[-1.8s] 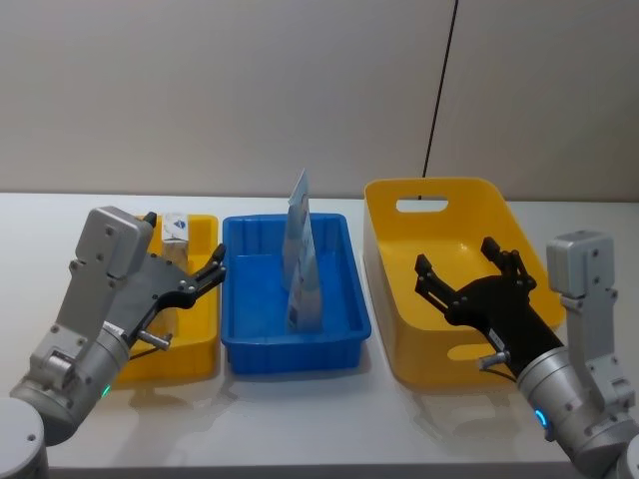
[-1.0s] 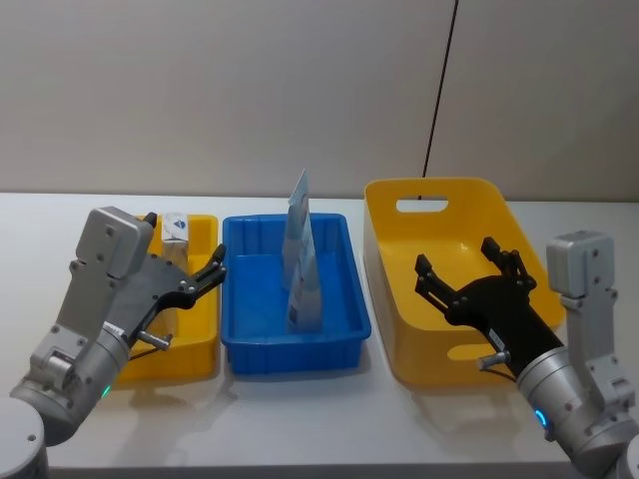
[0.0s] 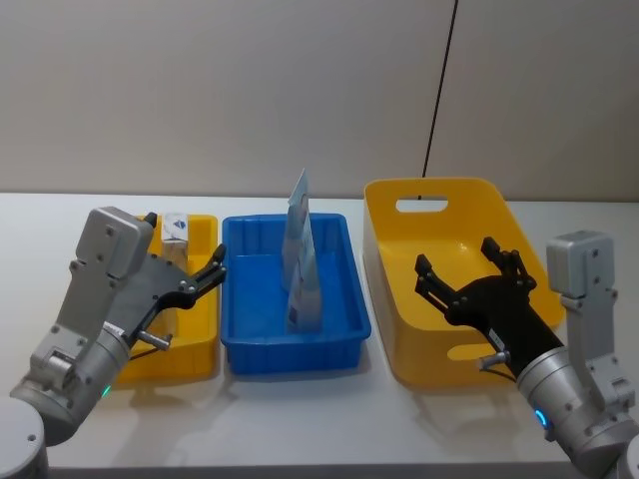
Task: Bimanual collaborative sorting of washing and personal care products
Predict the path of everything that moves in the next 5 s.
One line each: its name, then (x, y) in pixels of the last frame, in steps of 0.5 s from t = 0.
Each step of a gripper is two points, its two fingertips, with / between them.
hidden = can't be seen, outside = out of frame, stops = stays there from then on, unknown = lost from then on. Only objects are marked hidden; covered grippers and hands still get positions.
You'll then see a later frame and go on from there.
robot's left gripper: (155, 217)/(220, 249) (151, 225)/(215, 255) (132, 247)/(197, 271) (127, 266)/(192, 283) (117, 280)/(182, 293) (109, 287)/(172, 300) (108, 291)/(170, 303) (109, 288)/(169, 298) (115, 281)/(174, 291) (125, 281)/(165, 288) (133, 283)/(155, 286)

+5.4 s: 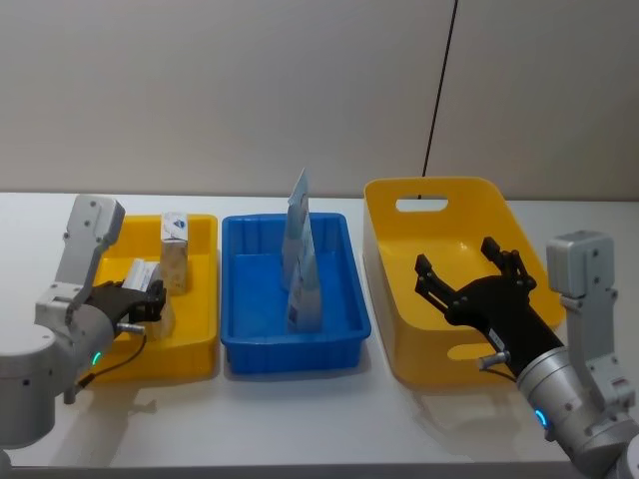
white rectangular wrapped pack: (148, 298) (155, 282) (170, 253) (200, 243) (233, 258) (258, 290) (280, 320) (295, 345) (304, 358) (306, 361) (307, 362)
robot's left gripper: (134, 282)/(155, 286) (142, 259)/(163, 266) (161, 223)/(180, 235) (196, 210)/(213, 227) (235, 225)/(248, 247) (265, 256)/(273, 281) (288, 286)/(292, 314) (306, 312)/(307, 342) (316, 325)/(316, 355) (319, 328)/(319, 358) (320, 329)/(319, 359)

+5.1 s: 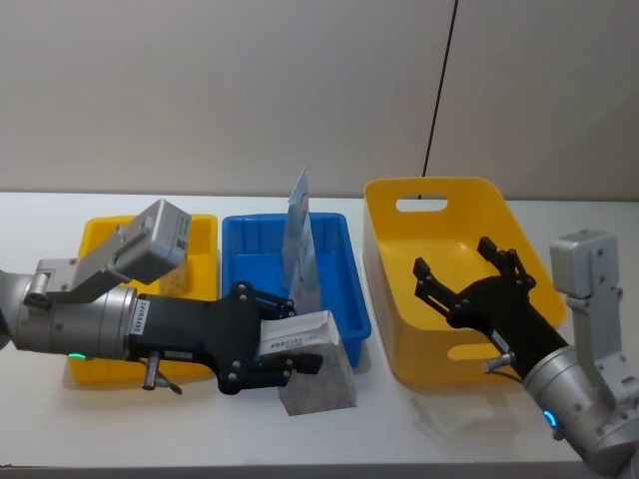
robot's right gripper: (419, 261)/(482, 239) (412, 275)/(468, 241) (407, 304)/(452, 254) (409, 352)/(438, 285) (407, 407)/(417, 326) (389, 416)/(398, 334) (367, 414)/(378, 332) (349, 411)/(360, 331) (329, 407)/(339, 329) (312, 408)/(322, 331) (304, 401)/(313, 338)

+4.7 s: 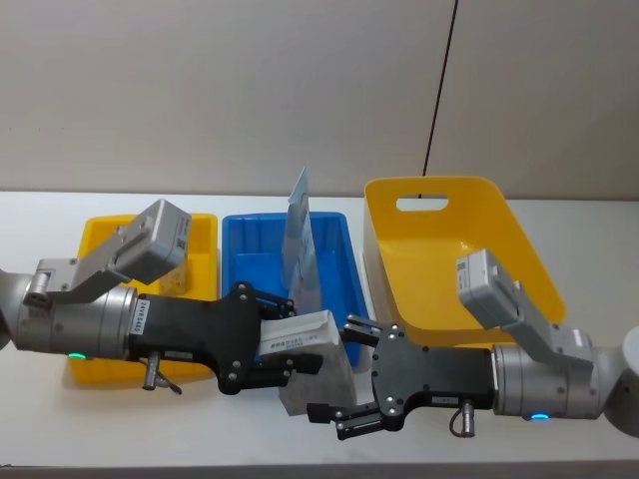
white rectangular wrapped pack: (308, 362) (308, 362) (309, 365) (311, 360) (330, 335) (370, 294) (410, 254) (445, 220) (461, 211) (471, 218) (450, 247)
robot's left gripper: (321, 329)/(320, 360) (321, 329)/(320, 360) (322, 326)/(320, 364) (322, 309)/(320, 382) (310, 293)/(311, 374) (302, 286)/(306, 366) stops
robot's right gripper: (308, 408)/(318, 332) (304, 393)/(311, 345) (306, 382)/(310, 355) (306, 381)/(311, 355) (322, 357)/(329, 332) (356, 322)/(366, 300) (403, 269)/(417, 252) (440, 228)/(457, 216) (455, 219)/(475, 209) (463, 228)/(484, 221) (465, 234)/(490, 225)

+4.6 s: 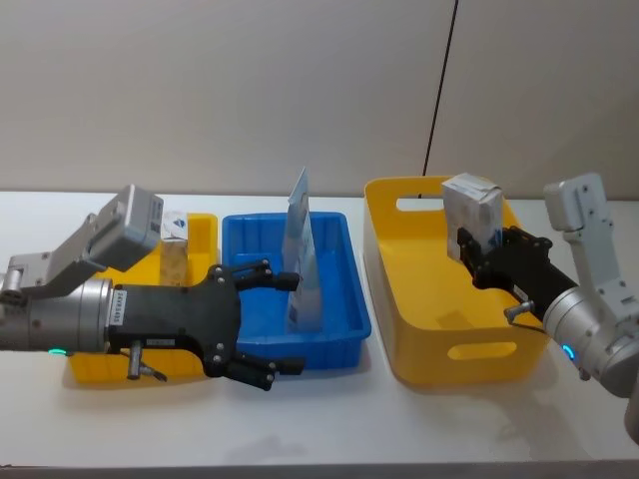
white rectangular wrapped pack: (472, 221) (444, 254) (421, 280) stops
robot's left gripper: (299, 282)/(303, 362) (299, 282)/(303, 362) (299, 283)/(303, 362) (286, 275)/(301, 349) (271, 275)/(295, 345) (266, 277)/(292, 344) stops
robot's right gripper: (465, 230)/(485, 222) (464, 235)/(492, 225) (452, 242)/(507, 222) (451, 243)/(509, 222) (451, 243)/(509, 222) (451, 242)/(509, 222) (427, 246)/(483, 223) (384, 251)/(439, 225) (345, 261)/(399, 233) (319, 272)/(373, 243) (302, 268)/(356, 240)

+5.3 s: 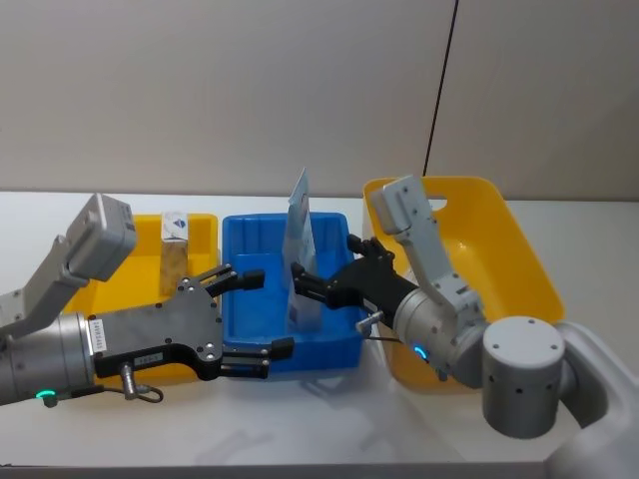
light blue and white refill pouch: (305, 276) (305, 276) (305, 276) (310, 275) (315, 274) (317, 272) (320, 256) (329, 211) (353, 153) (400, 121) (432, 115)
robot's right gripper: (294, 266)/(348, 237) (288, 266)/(341, 238) (286, 263)/(337, 236) (292, 256)/(326, 238) (305, 250)/(316, 245) (308, 249)/(315, 246) (313, 227)/(319, 224) (320, 180)/(327, 177) (359, 114)/(366, 112) (406, 83)/(412, 81) (437, 78)/(444, 75)

